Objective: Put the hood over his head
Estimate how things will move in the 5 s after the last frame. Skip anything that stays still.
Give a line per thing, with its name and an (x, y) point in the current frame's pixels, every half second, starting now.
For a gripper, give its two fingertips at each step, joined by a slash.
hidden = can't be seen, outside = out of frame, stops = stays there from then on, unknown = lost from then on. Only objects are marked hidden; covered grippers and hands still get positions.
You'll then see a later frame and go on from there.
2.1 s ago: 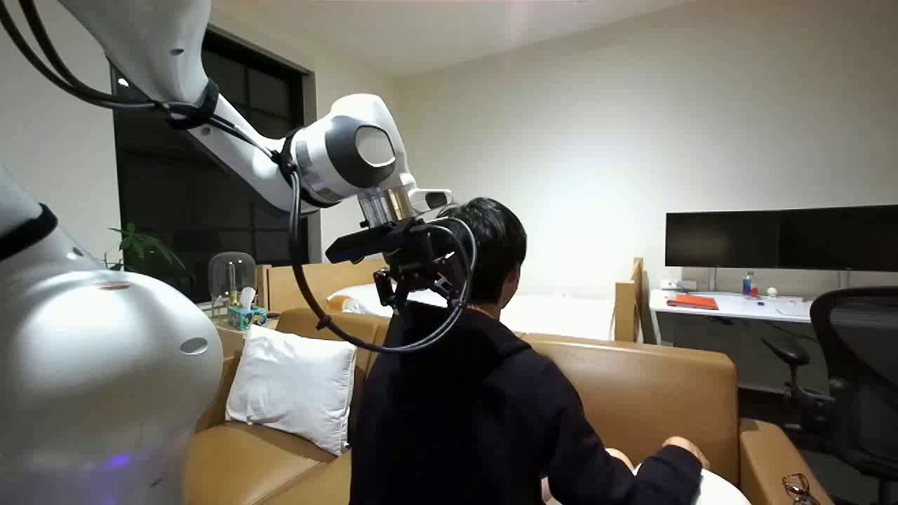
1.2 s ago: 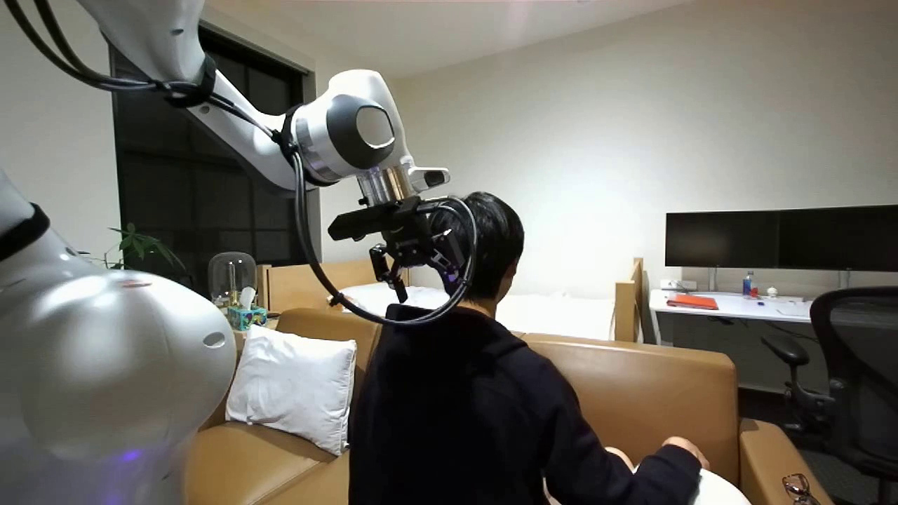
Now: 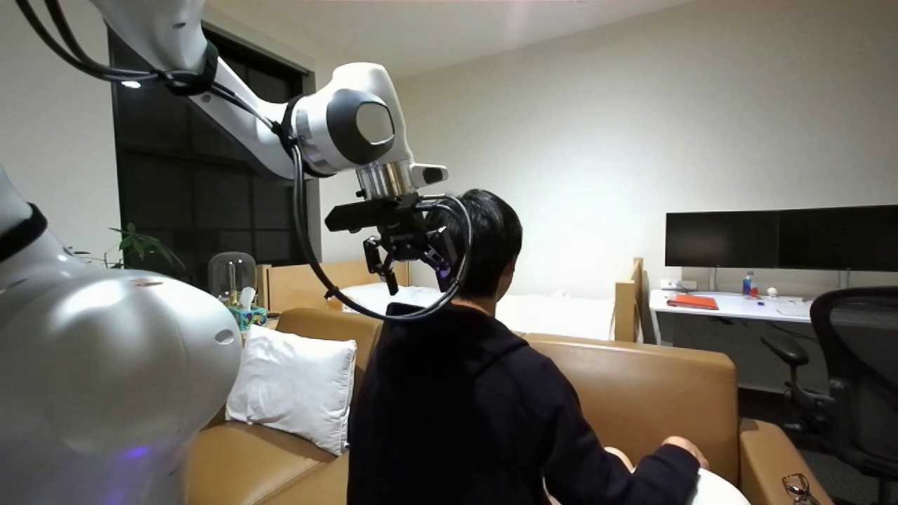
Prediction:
gripper: (443, 291)/(398, 294) (412, 278)/(364, 274) (416, 283)/(362, 282) (429, 287)/(374, 289) (444, 281)/(392, 291) (456, 299)/(409, 316) (460, 305)/(414, 322) (457, 288)/(416, 309) (428, 285)/(393, 309) (420, 289)/(382, 311) (420, 289)/(382, 311)

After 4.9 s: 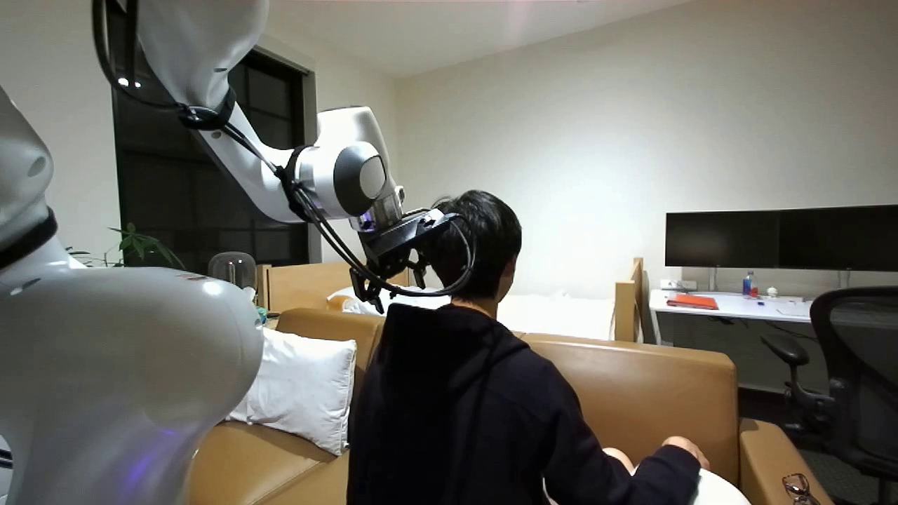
black hoodie hood: (443, 352) (443, 352) (443, 352) (443, 352) (443, 352) (443, 352) (443, 351) (443, 345) (443, 331) (443, 322) (444, 322)
gripper: (420, 289)/(382, 311) (420, 289)/(382, 311) (419, 289)/(382, 311) (419, 289)/(382, 311) (416, 294)/(388, 311) (408, 302)/(398, 308) (404, 308)/(404, 308) (415, 293)/(415, 293) (424, 252)/(424, 253) (426, 237)/(425, 238) (423, 247)/(422, 247)

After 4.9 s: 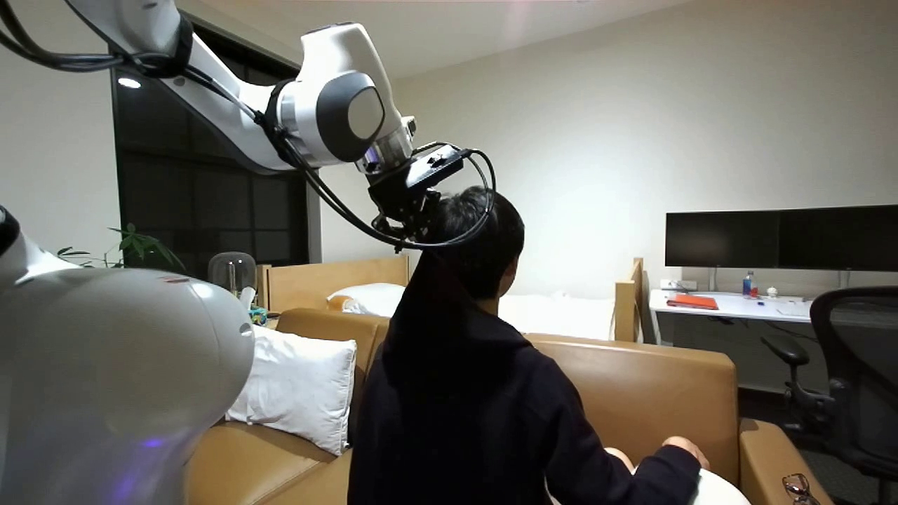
black hoodie hood: (443, 324) (447, 317) (454, 342) (457, 352) stops
gripper: (423, 247)/(422, 247) (433, 227)/(432, 228) (451, 181)/(451, 181) (460, 181)/(447, 192) (465, 174)/(441, 193) (451, 185)/(413, 210) (423, 214)/(381, 231) (430, 232)/(386, 249) (432, 263)/(387, 278) (443, 269)/(398, 285) (444, 289)/(400, 305)

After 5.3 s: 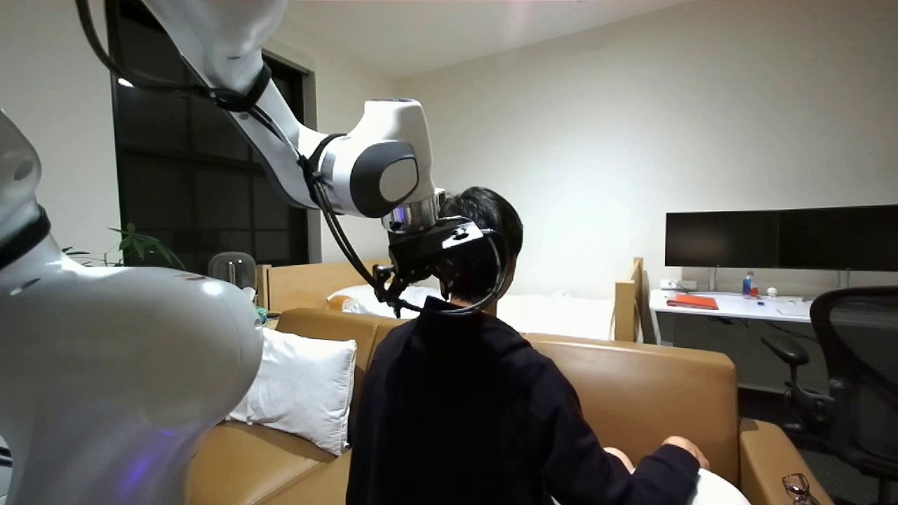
black hoodie hood: (457, 352) (457, 352) (457, 352) (457, 352) (457, 349) (455, 342) (450, 324) (438, 315) (433, 304) (440, 283) (451, 270)
gripper: (443, 299)/(400, 315) (445, 302)/(402, 318) (445, 303)/(402, 319) (436, 313)/(413, 322) (428, 314)/(426, 314) (440, 291)/(438, 292) (448, 246)/(446, 247) (408, 244)/(407, 245) (406, 234)/(404, 234) (436, 197)/(435, 197) (454, 171)/(453, 171)

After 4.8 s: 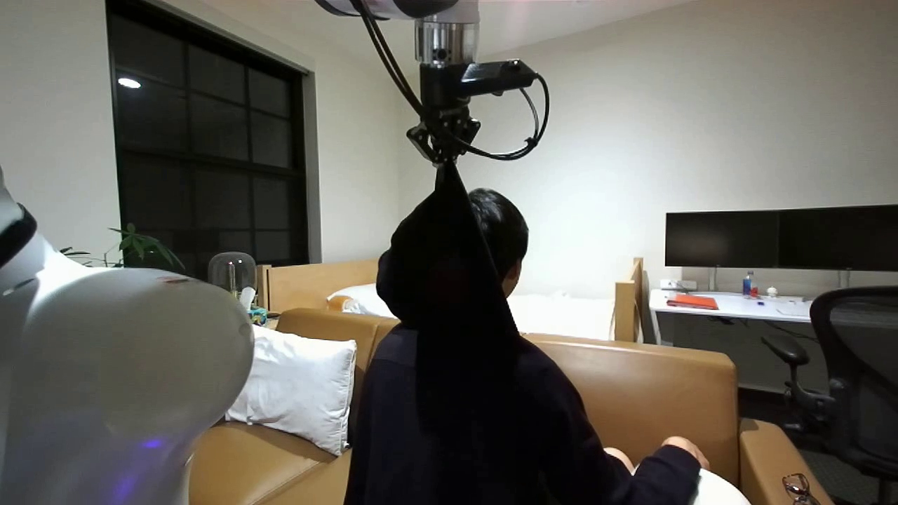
black hoodie hood: (446, 272) (459, 268) (471, 263) (475, 266) (468, 275) (474, 272) (481, 267) (487, 263) (490, 265) stops
gripper: (446, 182)/(444, 182) (478, 157)/(476, 158) (495, 157)/(493, 157) (493, 165)/(491, 166) (465, 182)/(464, 182) (470, 190)/(469, 191) (500, 173)/(499, 174) (506, 185)/(504, 185) (489, 188)/(488, 188) (509, 192)/(508, 193) (536, 206)/(534, 207)

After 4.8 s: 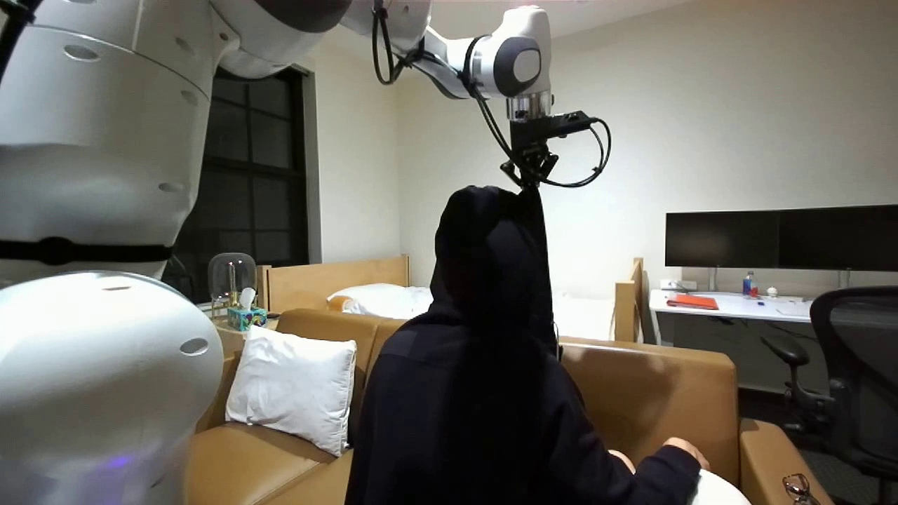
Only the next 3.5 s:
gripper: (532, 200)/(530, 200) (534, 217)/(532, 217) (545, 217)/(532, 221) (564, 200)/(533, 209) (572, 168)/(533, 179) (541, 169)/(500, 178) (507, 166)/(462, 176) (462, 209)/(414, 211)

